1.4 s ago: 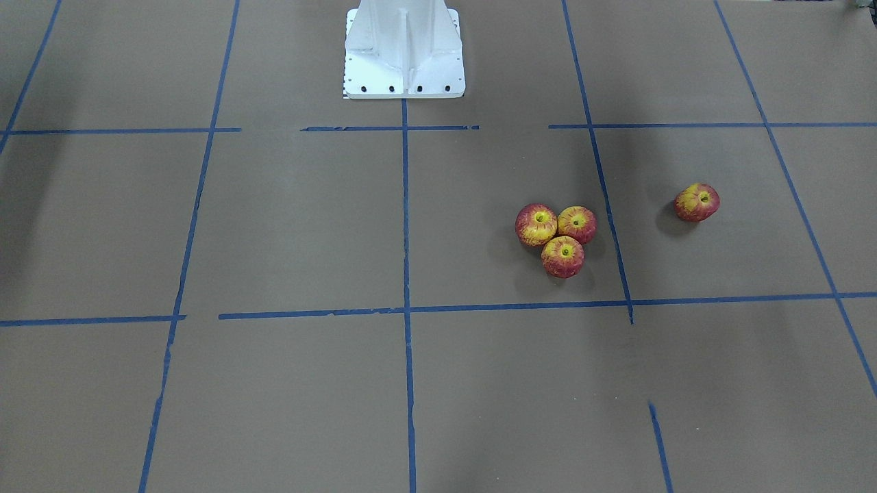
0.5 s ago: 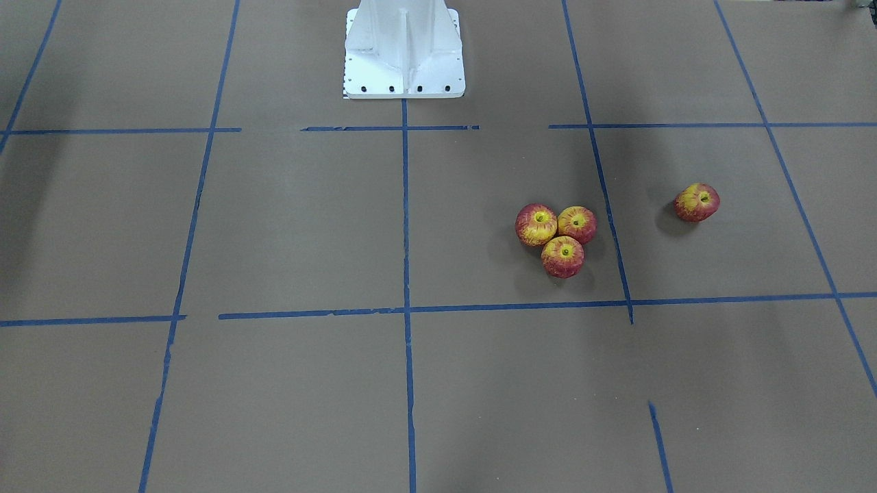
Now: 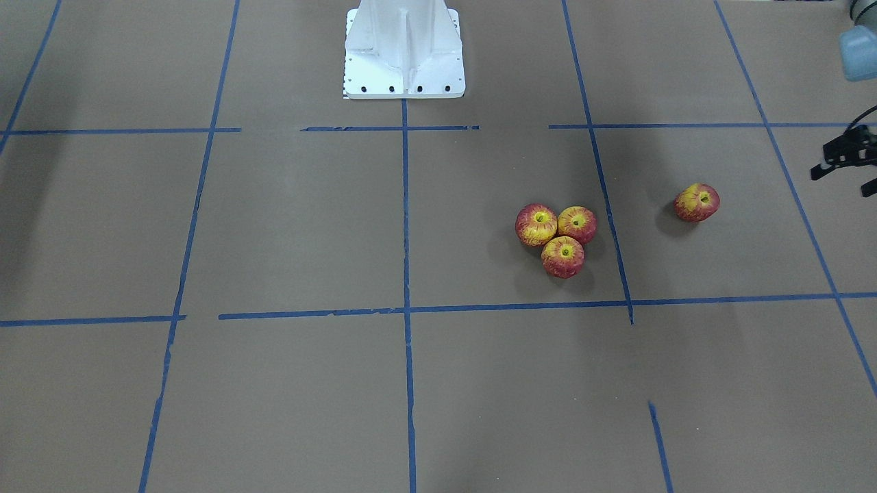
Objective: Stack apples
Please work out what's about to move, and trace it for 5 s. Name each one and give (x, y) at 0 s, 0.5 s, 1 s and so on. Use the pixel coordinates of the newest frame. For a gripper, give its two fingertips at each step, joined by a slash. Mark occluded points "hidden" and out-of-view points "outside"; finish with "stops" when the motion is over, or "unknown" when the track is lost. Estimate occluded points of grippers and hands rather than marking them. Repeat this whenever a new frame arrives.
red-yellow apple: (696, 203) (696, 203) (696, 203) (696, 203) (685, 204) (637, 208) (600, 212) (589, 214) (578, 216) stops
robot's left gripper: (860, 192)/(814, 176) (747, 201)/(704, 196) (728, 199)/(686, 196) (717, 201)/(676, 198) (706, 204)/(672, 202) (657, 205)/(622, 202) (607, 215)/(571, 214) (591, 218)/(556, 218) (578, 216)/(543, 216) stops

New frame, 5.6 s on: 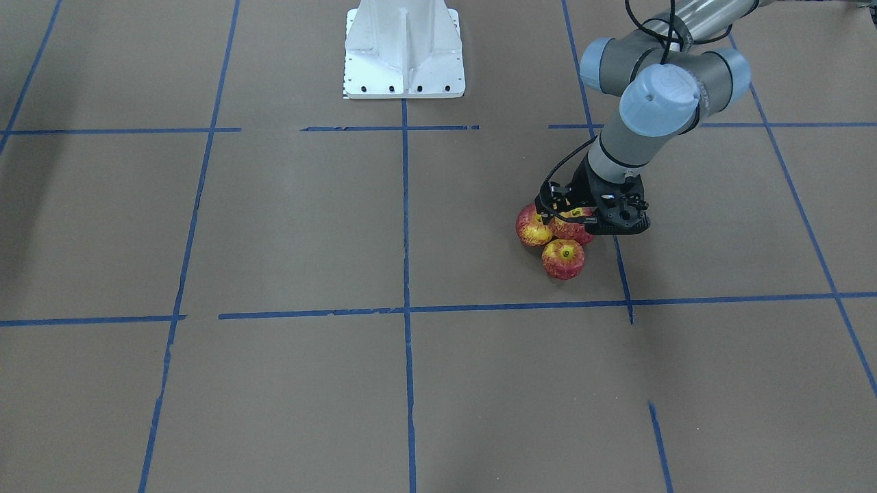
robot's left gripper: (593, 220)/(546, 220) (627, 195)/(579, 192) (724, 179)/(672, 175) (849, 160)/(792, 153) outside outside outside outside outside outside outside

